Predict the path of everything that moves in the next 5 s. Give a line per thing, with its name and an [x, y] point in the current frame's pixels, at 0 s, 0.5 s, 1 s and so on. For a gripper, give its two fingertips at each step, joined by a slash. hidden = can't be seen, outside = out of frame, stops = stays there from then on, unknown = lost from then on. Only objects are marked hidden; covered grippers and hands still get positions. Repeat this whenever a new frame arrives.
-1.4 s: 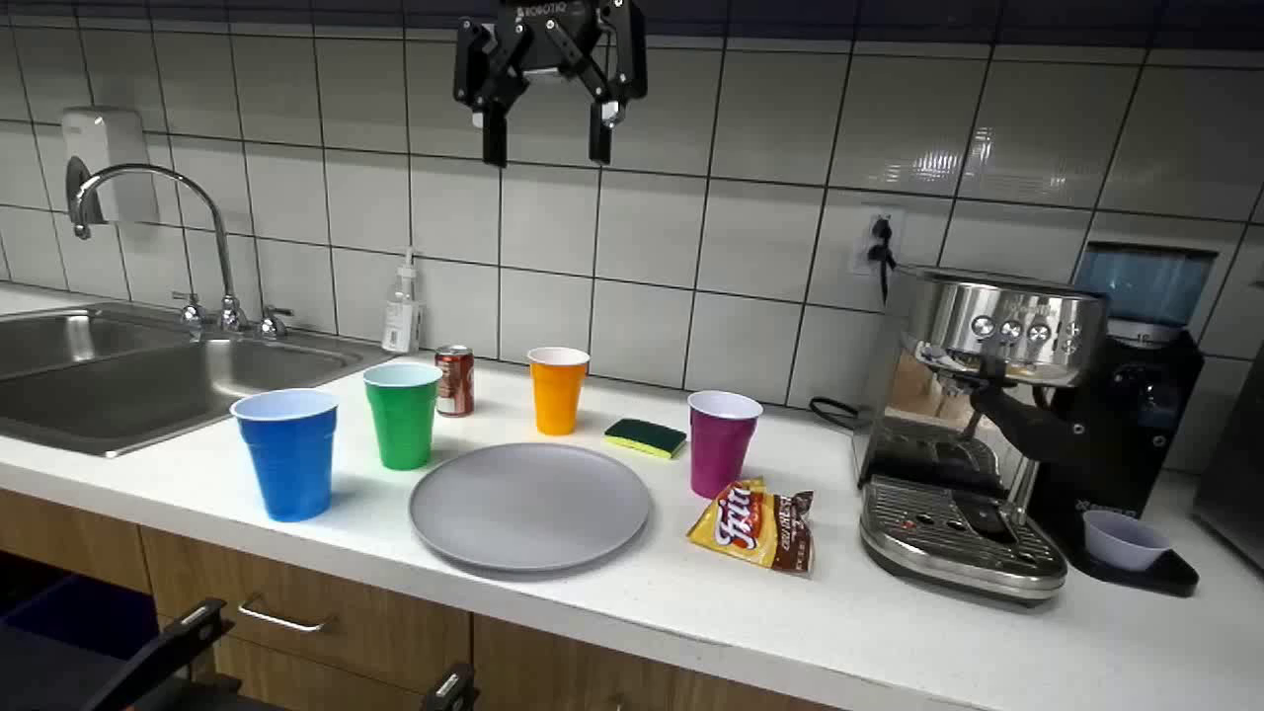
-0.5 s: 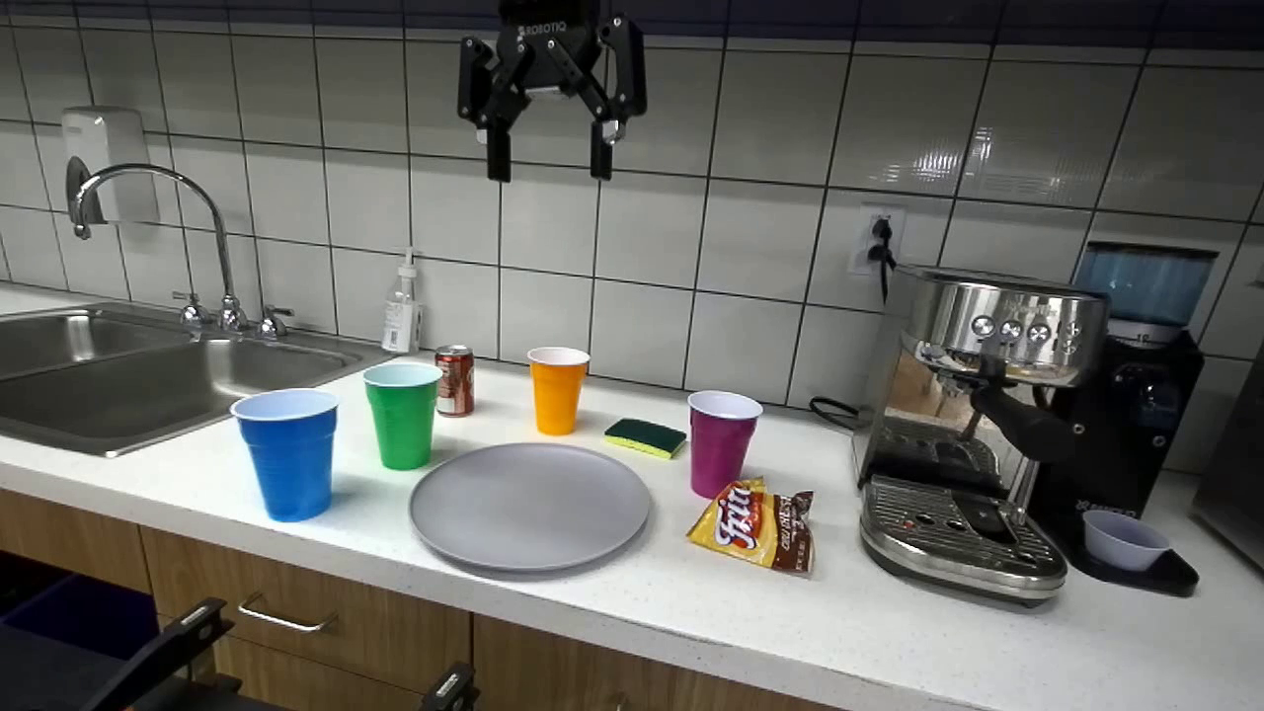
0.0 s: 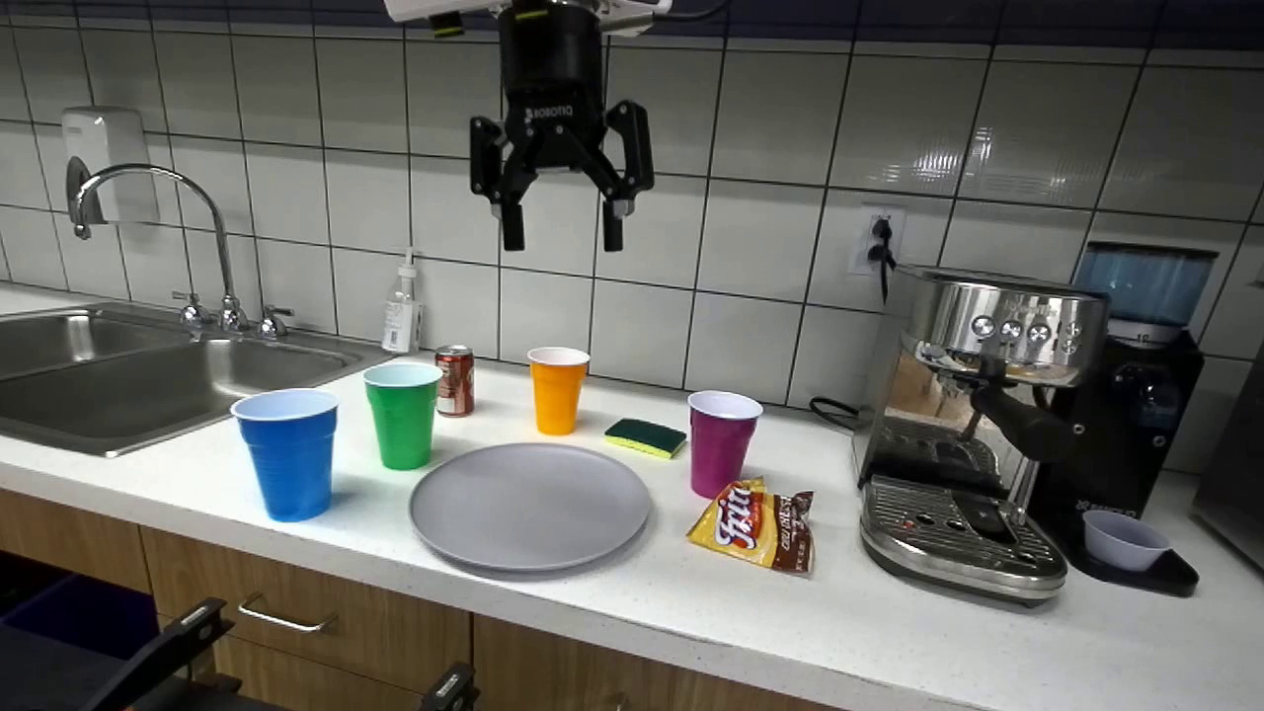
gripper: [614, 253]/[520, 253] [655, 313]/[560, 316] [687, 347]/[596, 349] [714, 360]/[631, 360] [716, 379]/[642, 376] [719, 389]/[650, 387] [716, 394]/[647, 392] [717, 404]/[647, 401] [716, 412]/[648, 405] [703, 419]/[658, 414] [683, 421]/[678, 420]

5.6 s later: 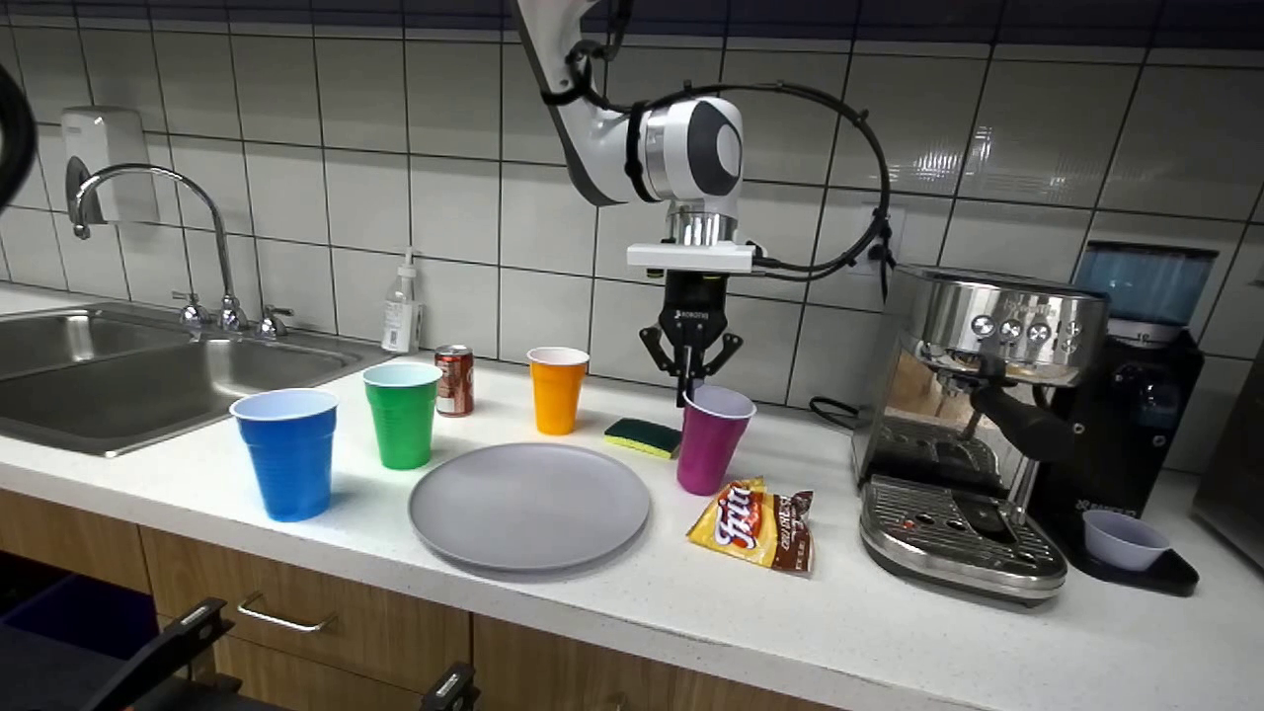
purple plastic cup: [711, 438] [704, 416] [660, 423] [614, 441] [581, 466] [565, 479] [551, 486] stops
gripper: [688, 411]/[684, 410] [681, 388]/[677, 388] [638, 390]/[634, 389] [580, 409]/[576, 408] [550, 431]/[545, 431] [535, 441]/[530, 441] [558, 436]/[506, 433] [581, 400]/[495, 395] [586, 375]/[503, 370] [585, 355]/[512, 347] [594, 355]/[532, 344]

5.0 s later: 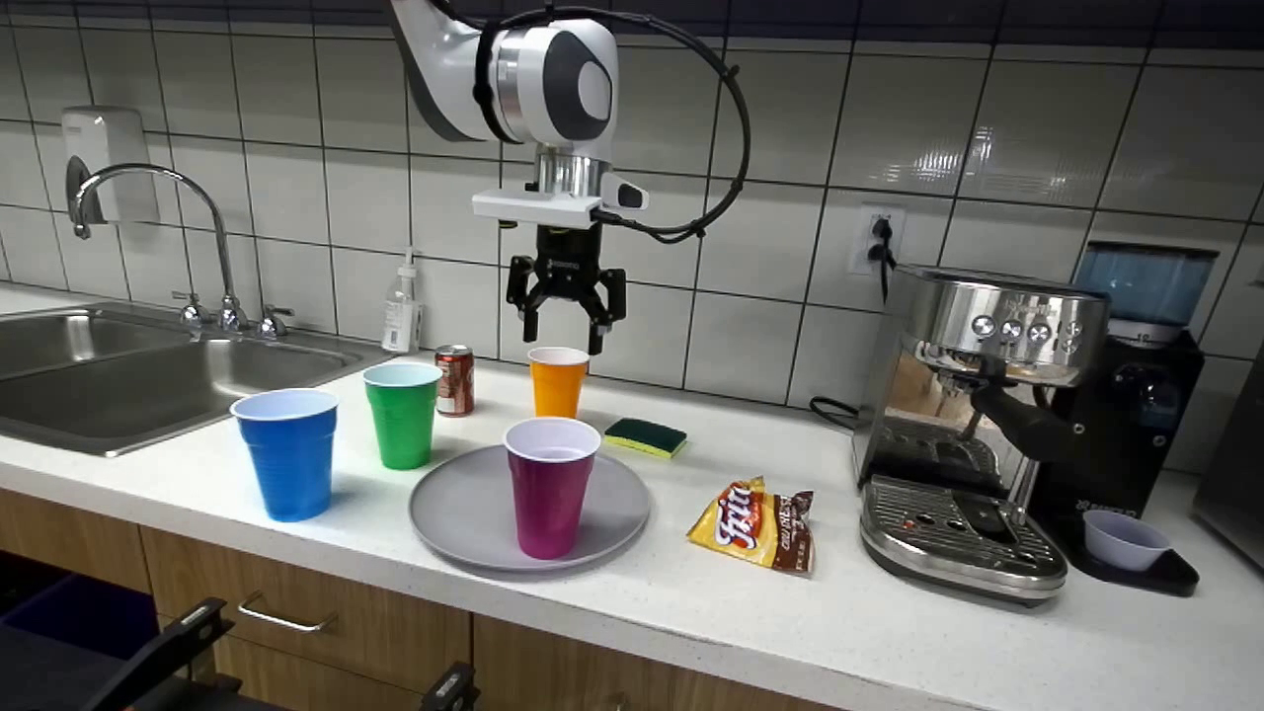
gripper: [594, 355]/[532, 344] [602, 361]/[548, 349] [601, 367]/[555, 355] [601, 376]/[559, 362] [591, 381]/[568, 373] [578, 378]/[576, 377] [576, 377]/[574, 376] [582, 372]/[581, 371] [582, 365]/[579, 364] [586, 365]/[583, 365] [598, 380]/[596, 379]

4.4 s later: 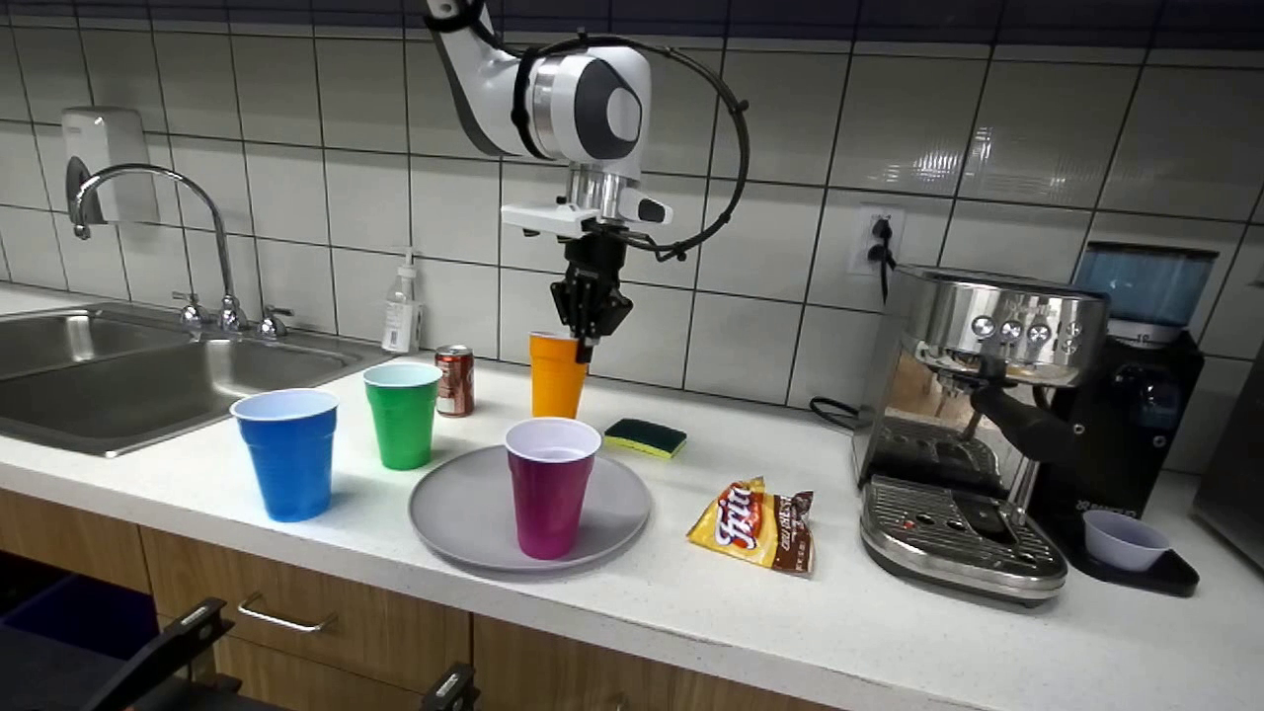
orange plastic cup: [557, 377] [567, 391] [577, 406] [587, 419] [590, 424] [593, 429] [597, 436] stops
gripper: [583, 365]/[581, 364] [596, 376]/[594, 375] [604, 393]/[601, 392] [615, 401]/[612, 400] [620, 407]/[617, 406] [622, 415]/[620, 414] [627, 422]/[624, 421] [628, 428]/[625, 427] [643, 429]/[613, 417] [658, 413]/[606, 393] [646, 399]/[592, 379]

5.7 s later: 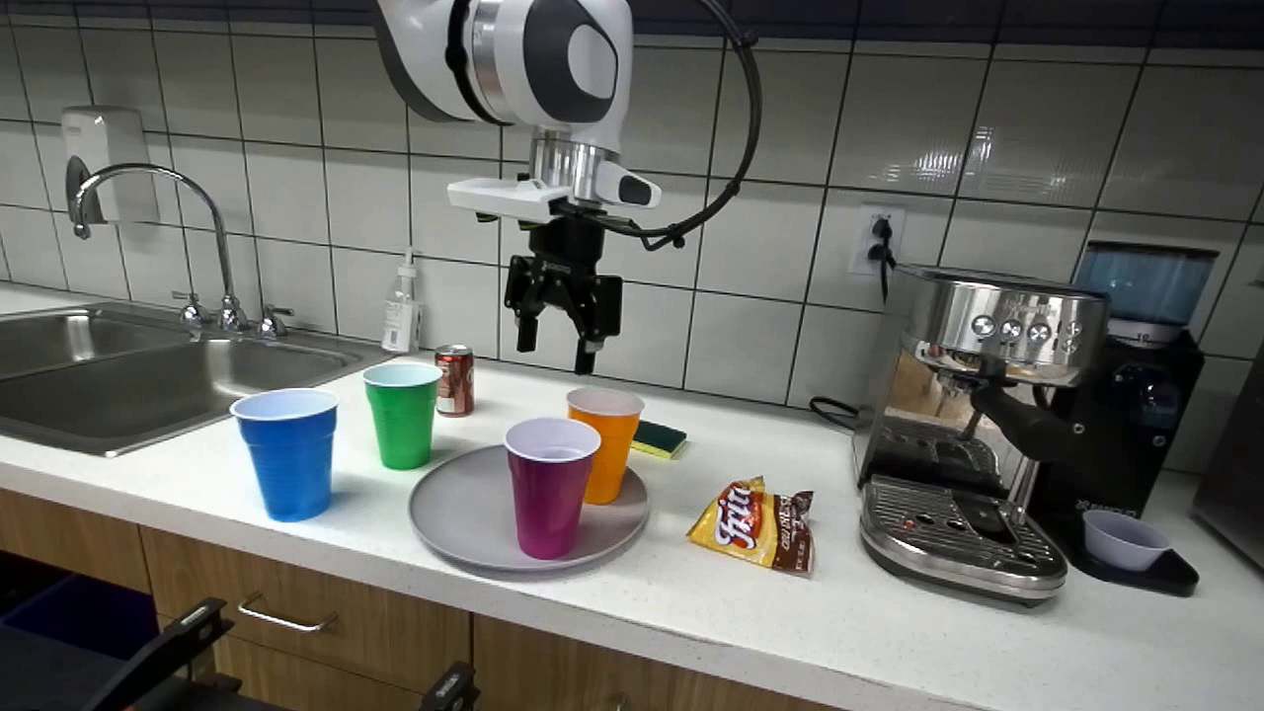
gripper: [584, 374]/[527, 354] [529, 364]/[469, 347] [487, 359]/[424, 345] [464, 349]/[396, 338] [434, 347]/[363, 340] [400, 348]/[325, 341] [392, 358]/[317, 353] [387, 366]/[314, 362] [388, 370]/[319, 366] [394, 377]/[329, 373] [386, 384]/[352, 383]

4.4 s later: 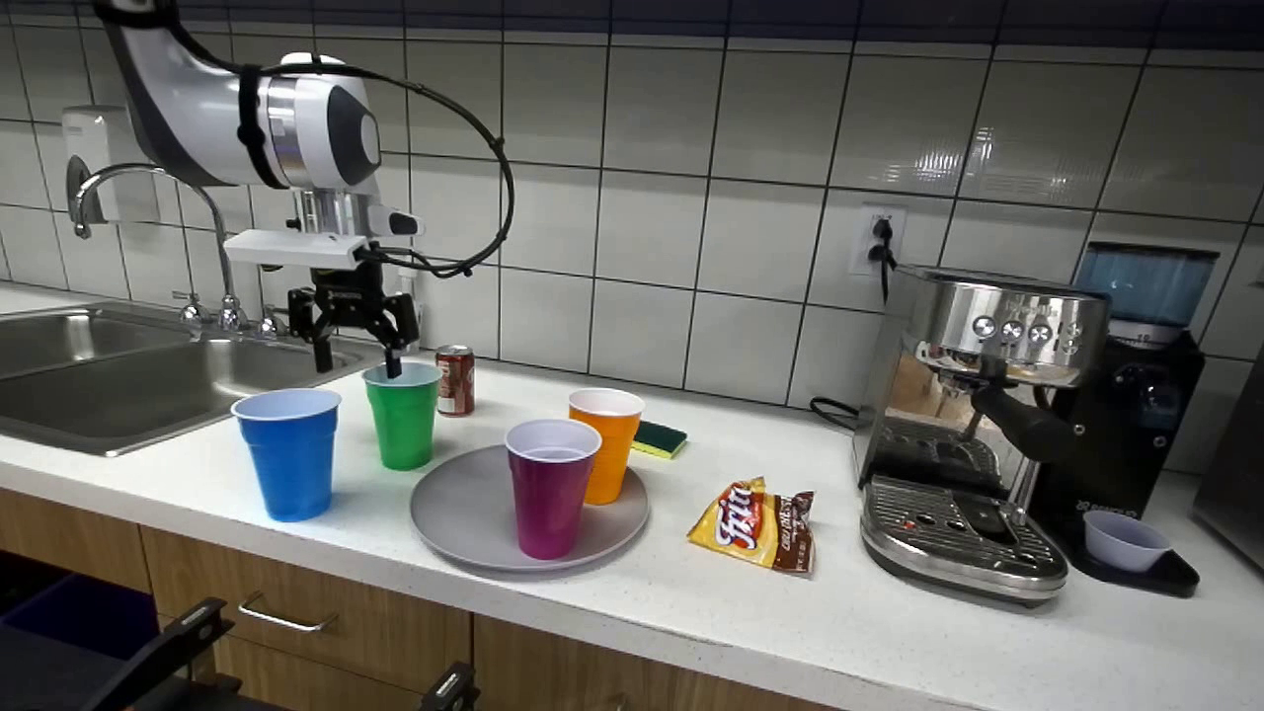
green plastic cup: [403, 415] [404, 412] [405, 409] [408, 406] [419, 393] [431, 381] [448, 377] [468, 379] [484, 385] [500, 398] [512, 409]
gripper: [393, 376]/[327, 372] [388, 384]/[347, 381] [378, 383]/[373, 383] [384, 379]/[381, 378] [395, 364]/[391, 364] [406, 350]/[402, 349] [426, 346]/[422, 346] [444, 348]/[441, 348] [464, 355]/[461, 355] [480, 366]/[477, 366] [492, 376]/[488, 376]

